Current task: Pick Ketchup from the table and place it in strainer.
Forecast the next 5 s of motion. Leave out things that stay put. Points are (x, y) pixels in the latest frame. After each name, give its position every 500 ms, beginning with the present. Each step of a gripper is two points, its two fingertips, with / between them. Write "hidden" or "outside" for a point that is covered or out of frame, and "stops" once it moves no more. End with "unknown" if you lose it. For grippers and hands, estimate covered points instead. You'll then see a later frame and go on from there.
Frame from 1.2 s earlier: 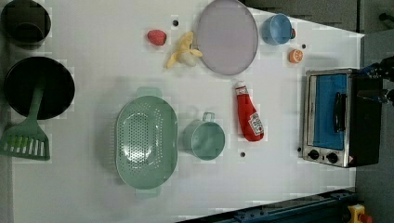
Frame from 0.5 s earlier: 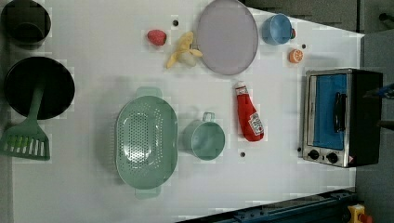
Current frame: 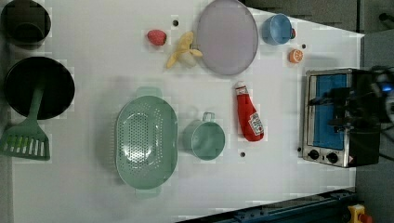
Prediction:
red ketchup bottle: (249, 114) (249, 114) (249, 114) (249, 114) (248, 112) (255, 111) (278, 107) (276, 99) (206, 130) (150, 145) (136, 147)
black robot gripper: (310, 102)/(329, 123) (285, 109)/(305, 121) (260, 116)/(281, 120) (241, 125)/(260, 124) (239, 124)/(255, 124) (246, 123)/(261, 123) (268, 121)/(283, 121) (263, 116)/(280, 118) (191, 148)/(211, 150) (135, 159)/(155, 161) (129, 152)/(150, 153)

